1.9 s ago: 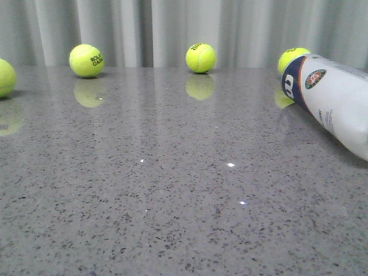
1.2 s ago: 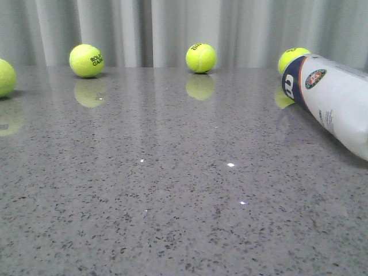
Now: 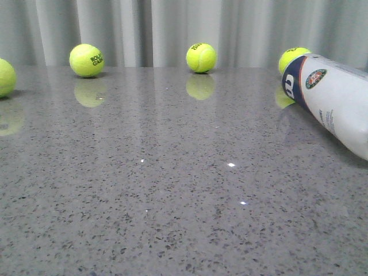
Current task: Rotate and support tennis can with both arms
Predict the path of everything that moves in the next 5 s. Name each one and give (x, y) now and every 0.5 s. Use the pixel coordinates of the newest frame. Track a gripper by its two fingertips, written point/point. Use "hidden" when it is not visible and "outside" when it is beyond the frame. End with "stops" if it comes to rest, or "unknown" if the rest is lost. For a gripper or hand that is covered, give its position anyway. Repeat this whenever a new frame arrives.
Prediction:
white and blue tennis can: (339, 100) (339, 100) (339, 100) (341, 95) (303, 73) (231, 80) (225, 94) (222, 103) (222, 103) (220, 98) (220, 99)
robot's right gripper: outside outside (336, 52)/outside (325, 86)/outside (281, 48)/(316, 52) (226, 90)/(221, 71) (223, 105)/(217, 84) (224, 108)/(216, 83) (232, 72)/(240, 52) (280, 10)/(280, 10) outside

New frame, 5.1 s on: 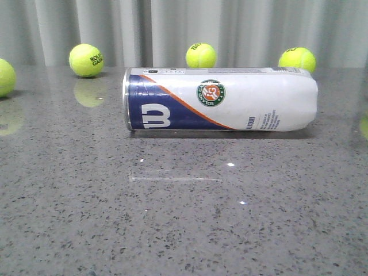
white and blue tennis can: (220, 99) (220, 100) (220, 101) (219, 99) (219, 100) (220, 101) (220, 98) (219, 97) (220, 98) (223, 92) (220, 62)
robot's left gripper: outside outside outside outside outside outside outside (34, 56)/(58, 19) (131, 93)/(150, 54) (157, 78)/(164, 55) (161, 48)/(163, 42)

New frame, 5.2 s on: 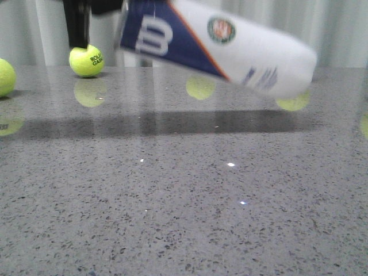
white and blue tennis can: (216, 44) (169, 0) (128, 7) (120, 20) (108, 34) (114, 36) (125, 34) (128, 34) stops
robot's left gripper: (158, 4)/(159, 1) outside outside outside outside outside outside outside outside outside outside

